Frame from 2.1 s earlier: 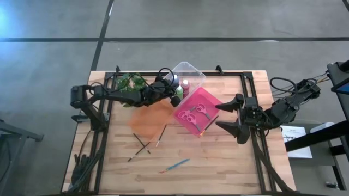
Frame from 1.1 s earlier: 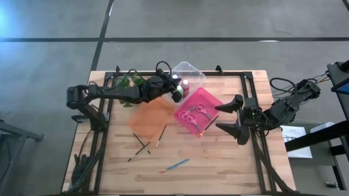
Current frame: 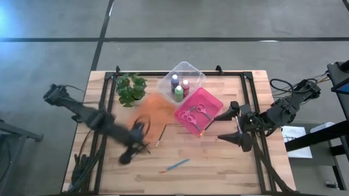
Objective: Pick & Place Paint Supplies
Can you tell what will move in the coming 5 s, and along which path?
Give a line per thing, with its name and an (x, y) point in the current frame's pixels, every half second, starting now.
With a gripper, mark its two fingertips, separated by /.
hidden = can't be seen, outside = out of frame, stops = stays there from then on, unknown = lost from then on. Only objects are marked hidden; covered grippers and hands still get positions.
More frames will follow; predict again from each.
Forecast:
black paintbrush: (139, 152) (139, 152) (139, 152) (139, 152) (139, 152) (141, 156) (149, 153) (159, 132) (150, 116) (148, 118) (148, 120)
robot's left gripper: (150, 149)/(148, 153) (132, 156)/(133, 160) (132, 160)/(133, 163) (130, 158)/(131, 161) (129, 158)/(131, 161) (130, 160)/(130, 160) (140, 173)/(140, 173) (157, 141)/(157, 141) (142, 124)/(142, 124) (139, 119)/(141, 121) (143, 122)/(144, 124)

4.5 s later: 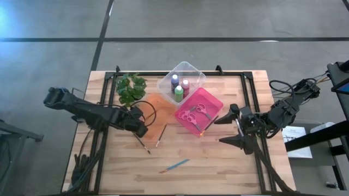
black paintbrush: (142, 143) (142, 143) (142, 143) hidden hidden hidden hidden hidden hidden (155, 120) (154, 119)
robot's left gripper: (139, 119)/(141, 121) (143, 122)/(144, 124) (148, 147)/(147, 150) (152, 155)/(150, 157) (149, 153)/(146, 155) (150, 153)/(148, 155) (151, 152)/(149, 154) (149, 153)/(149, 153) (162, 163)/(162, 163) (175, 123)/(175, 123) (165, 110)/(165, 110)

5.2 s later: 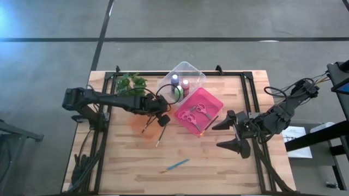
robot's left gripper: (164, 110)/(164, 110) (163, 111)/(163, 111) (162, 109)/(164, 112) (166, 108)/(168, 111) (170, 126)/(168, 130) (158, 148)/(155, 151) (158, 145)/(155, 148) stops

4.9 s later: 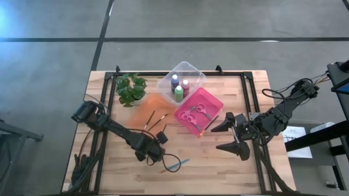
black paintbrush: (161, 136) (161, 138) (160, 145) hidden hidden hidden hidden hidden (157, 119) stops
robot's left gripper: (157, 146)/(157, 147) (158, 149)/(158, 149) (160, 151)/(160, 151) (163, 149)/(163, 149) (164, 145)/(164, 145) (161, 132)/(161, 132) (159, 121)/(159, 121) (155, 122)/(154, 123) (155, 120)/(154, 123) (157, 146)/(155, 150) (155, 169)/(154, 174)
robot's right gripper: (216, 147)/(211, 131) (216, 147)/(211, 131) (216, 148)/(211, 133) (216, 149)/(211, 133) (216, 149)/(211, 133) (216, 149)/(211, 133) (216, 148)/(211, 132) (216, 148)/(211, 132) (216, 148)/(210, 132) (216, 148)/(210, 133) (218, 154)/(211, 137)

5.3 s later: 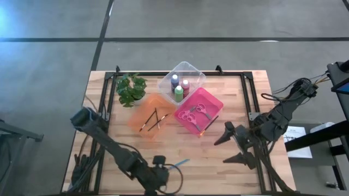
robot's left gripper: (166, 181)/(165, 186) (169, 176)/(168, 181) (168, 176)/(168, 181) (166, 174)/(167, 178) (167, 174)/(167, 178) (164, 174)/(165, 178) (163, 174)/(163, 178) (162, 173)/(163, 177) (162, 173)/(163, 177) (163, 175)/(163, 179) (161, 171)/(162, 175)

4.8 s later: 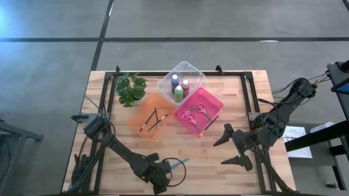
blue paintbrush: (176, 166) (176, 166) (176, 166) (176, 166) (176, 166) (177, 171) (179, 174) (178, 161) (170, 137) hidden hidden
robot's left gripper: (162, 172)/(163, 176) (162, 173)/(163, 176) (162, 172)/(163, 176) (162, 173)/(163, 176) (162, 172)/(163, 176) (162, 175)/(162, 175) (166, 185)/(166, 185) (170, 170)/(170, 170) (163, 137)/(163, 137) (148, 127)/(148, 127) (147, 128)/(147, 128)

